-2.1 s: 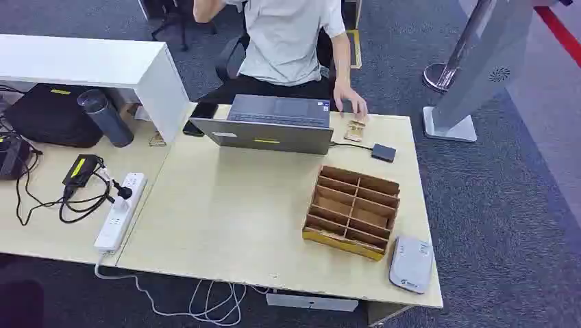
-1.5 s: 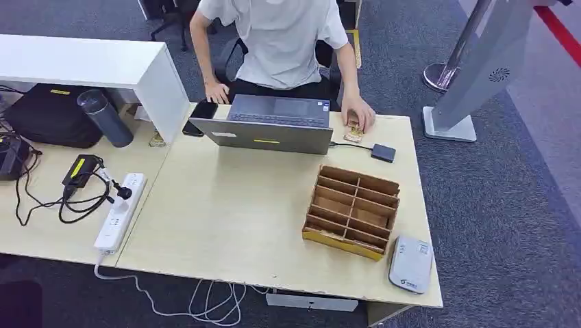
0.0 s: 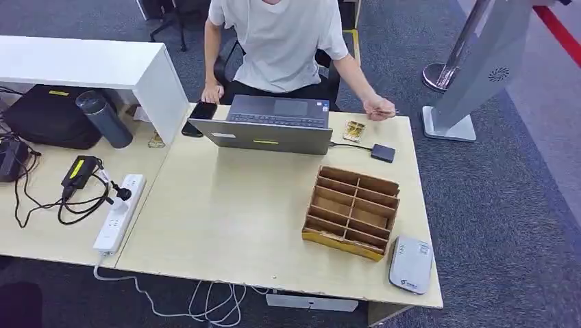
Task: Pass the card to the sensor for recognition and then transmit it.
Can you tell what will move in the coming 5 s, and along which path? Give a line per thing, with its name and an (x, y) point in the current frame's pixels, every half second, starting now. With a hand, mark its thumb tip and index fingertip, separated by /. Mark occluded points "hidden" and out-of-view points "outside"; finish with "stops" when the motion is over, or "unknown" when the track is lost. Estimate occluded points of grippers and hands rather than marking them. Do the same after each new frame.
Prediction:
gold printed card: (386, 112) (374, 124) (470, 135) (492, 157) (481, 156) (488, 151) (497, 150) (494, 167) (499, 206) (485, 230) (459, 237)
human hand on the right: (377, 111)/(392, 114) (381, 121)/(389, 122) (458, 127)/(469, 137) (484, 146)/(492, 152) (477, 149)/(480, 154) (478, 145)/(475, 156) (461, 135)/(464, 151) (391, 120)/(398, 120) (383, 123)/(390, 122) stops
five-fingered robot hand: outside outside outside outside (518, 174)/(530, 121) (516, 166)/(517, 138) (519, 160)/(523, 147) (512, 177)/(519, 165) (509, 215)/(526, 207) (496, 238)/(511, 230) (472, 245)/(482, 236)

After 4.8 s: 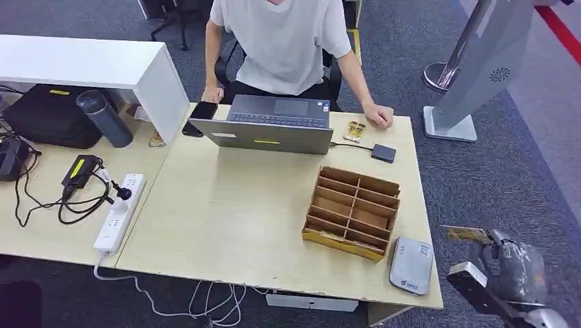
gold printed card: (467, 235) (448, 240) (441, 248) (437, 251) (434, 254) (440, 238) (442, 164) (421, 110) (391, 108) (365, 124) (355, 130)
human hand on the right: (382, 123)/(389, 122) (382, 123)/(389, 122) (302, 5)/(298, 7) outside outside outside (295, 5)/(294, 2) (345, 66)/(355, 61) (369, 113)/(384, 110) (352, 122)/(365, 126) (329, 94)/(335, 102)
five-fingered robot hand: (480, 243)/(489, 234) (460, 247)/(470, 239) (451, 256)/(461, 246) (446, 259)/(456, 249) (443, 261)/(453, 251) (449, 245)/(459, 236) (454, 173)/(464, 159) (434, 120)/(441, 104) (400, 105)/(410, 76) (367, 101)/(386, 49) (378, 148)/(405, 90)

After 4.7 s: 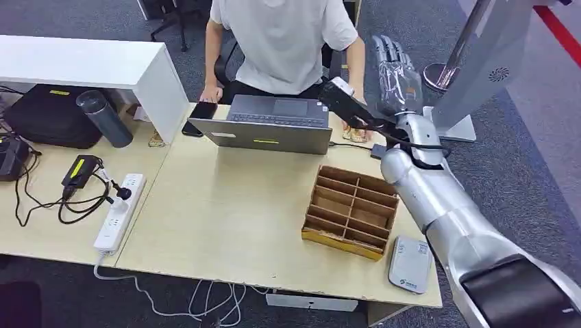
human hand on the right: (346, 126)/(357, 132) (317, 73)/(320, 81) (298, 38)/(296, 47) outside outside outside outside outside outside outside outside
five-fingered robot hand: (354, 100)/(377, 38) (393, 180)/(424, 124) (409, 246)/(443, 193) (379, 283)/(405, 230) (361, 281)/(380, 230) (351, 272)/(367, 222) (351, 266)/(368, 217) (352, 265)/(369, 216) (357, 267)/(377, 217) (359, 268)/(379, 218) (361, 267)/(377, 227)

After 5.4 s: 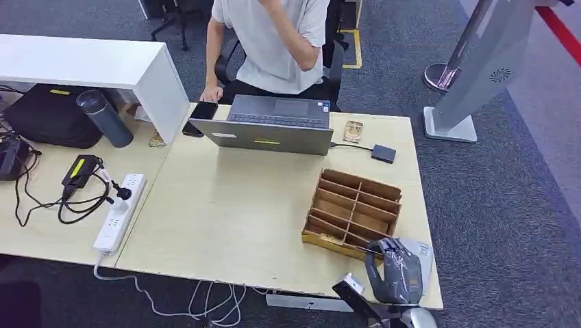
gold printed card: (369, 250) (370, 251) (371, 251) (372, 251) (372, 251) (372, 251) (372, 251) (372, 251) (380, 229) (401, 172) (410, 127)
brown divided cardboard organizer: (352, 216) (353, 216) (353, 217) (353, 217) (353, 217) (353, 217) (353, 218) (354, 219) (356, 217) (360, 208) (362, 203)
five-fingered robot hand: (369, 256)/(372, 246) (370, 256)/(373, 246) (370, 257)/(374, 246) (371, 257)/(375, 245) (372, 256)/(375, 244) (372, 256)/(376, 244) (373, 256)/(376, 245) (373, 257)/(377, 247) (383, 235)/(386, 224) (409, 179)/(410, 165) (419, 135)/(421, 120)

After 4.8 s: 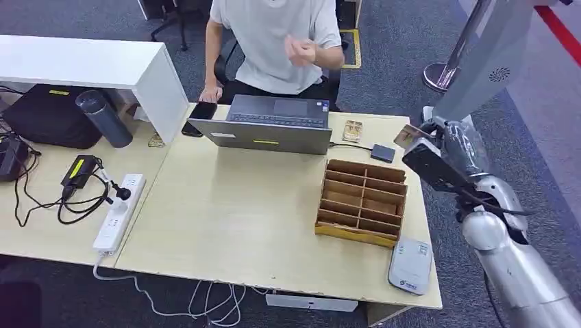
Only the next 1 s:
gold printed card: (413, 139) (407, 110) (368, 122)
human hand on the right: (289, 37)/(287, 43) (399, 102)/(402, 111) (366, 115)/(375, 123)
five-fingered robot hand: (425, 146)/(425, 129) (410, 118)/(416, 107) (398, 138)/(416, 95)

